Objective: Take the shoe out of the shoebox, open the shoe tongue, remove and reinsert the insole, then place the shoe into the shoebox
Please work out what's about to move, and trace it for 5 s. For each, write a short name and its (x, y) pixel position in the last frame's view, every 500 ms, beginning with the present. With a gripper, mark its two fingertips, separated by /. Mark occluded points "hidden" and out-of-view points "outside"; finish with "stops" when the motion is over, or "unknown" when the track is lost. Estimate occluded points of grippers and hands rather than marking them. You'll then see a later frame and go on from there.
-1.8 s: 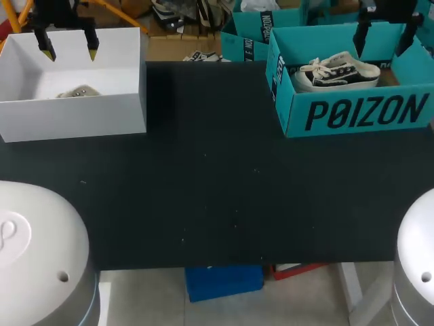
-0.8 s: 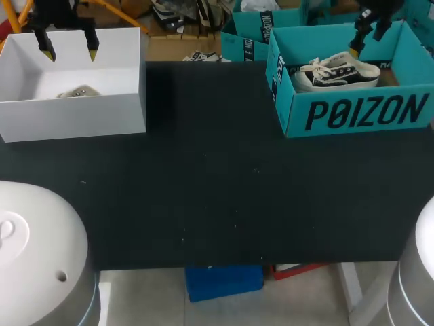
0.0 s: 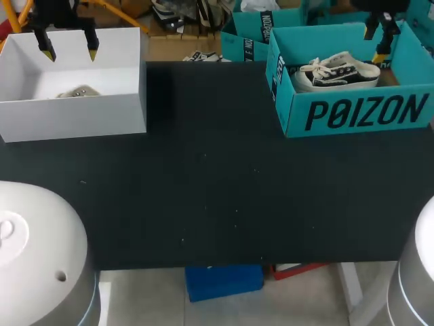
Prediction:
black and white canvas sneaker: (337, 75) (337, 75) (337, 75) (337, 75) (337, 75) (337, 75) (337, 75) (337, 74) (339, 67) (341, 60) (339, 53)
robot's right gripper: (375, 62)/(367, 42) (380, 59)/(359, 42) (363, 66)/(349, 48) (354, 71)/(346, 59) (350, 74)/(345, 65) (348, 82)/(343, 74) (348, 89)/(344, 81) (344, 90)/(343, 88) (346, 84)/(345, 83) (350, 70)/(350, 69) (357, 52)/(356, 52)

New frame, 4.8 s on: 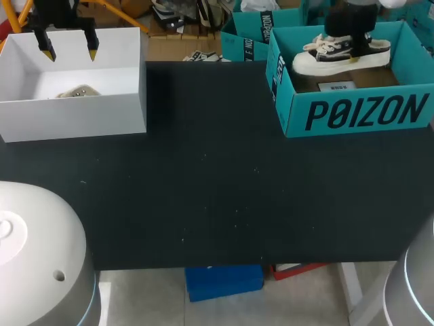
black and white canvas sneaker: (342, 56) (334, 49) (326, 42) (275, 60) (234, 99) (218, 135) (210, 163) (210, 168) (210, 172) stops
robot's right gripper: (352, 61)/(352, 60) (364, 43)/(363, 43) (341, 46)/(341, 45) (277, 71)/(277, 70) (237, 115)/(237, 114) (220, 156)/(220, 155) (220, 174)/(220, 174) (220, 180)/(219, 177) (222, 191)/(221, 166) (227, 169)/(224, 139) (237, 162)/(231, 132)

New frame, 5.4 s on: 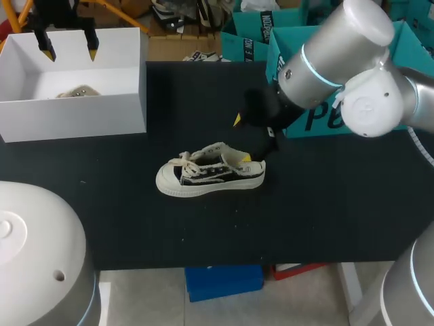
robot's left gripper: (55, 58)/(91, 58) (55, 58)/(91, 58) (55, 58)/(91, 58) (55, 58)/(91, 58) (55, 58)/(91, 58) (55, 58)/(91, 58) (55, 58)/(91, 58) (55, 58)/(91, 58) (55, 58)/(91, 58) (54, 59)/(89, 59) (76, 65)/(113, 67)
robot's right gripper: (243, 160)/(236, 130) (244, 161)/(237, 130) (244, 161)/(238, 130) (247, 163)/(240, 133) (255, 169)/(250, 140) (252, 176)/(249, 148) (248, 183)/(245, 156) (241, 187)/(238, 160) (238, 188)/(235, 164) stops

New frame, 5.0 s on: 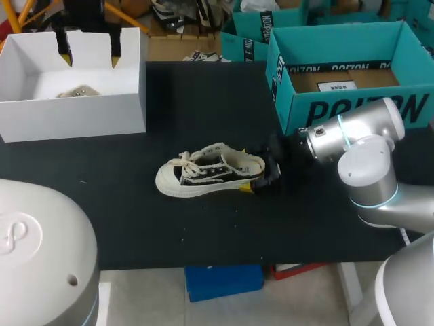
robot's left gripper: (76, 65)/(113, 67) (118, 89)/(156, 95) (136, 100)/(173, 109) (133, 104)/(170, 112) (157, 121)/(192, 131) (185, 134)/(218, 146) (204, 146)/(236, 158) (199, 152)/(231, 162) (202, 159)/(224, 166) (214, 160)/(215, 161) (213, 153)/(214, 153)

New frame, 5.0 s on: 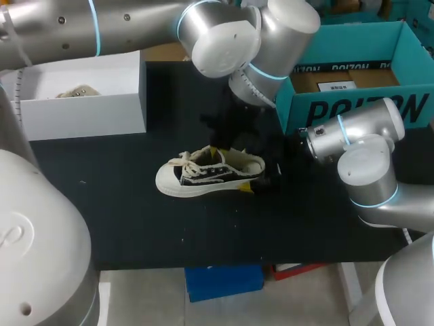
robot's left gripper: (213, 153)/(214, 153) (201, 143)/(202, 144) (183, 147)/(184, 147) (172, 152)/(172, 152) (171, 154)/(172, 155) (161, 145)/(182, 147) (168, 120)/(202, 131) (188, 116)/(215, 136) (196, 118)/(205, 137) (204, 128)/(203, 129) (206, 130)/(206, 130)

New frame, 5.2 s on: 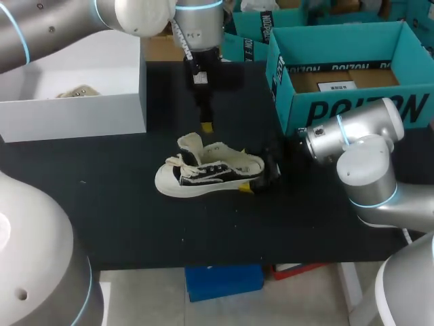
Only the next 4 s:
robot's left gripper: (211, 133)/(211, 133) (224, 145)/(224, 145) (225, 160)/(225, 160) (223, 171)/(223, 171) (224, 180)/(224, 180) (223, 184)/(223, 184) (223, 184)/(223, 187) (221, 181)/(221, 187) (215, 181)/(215, 189)

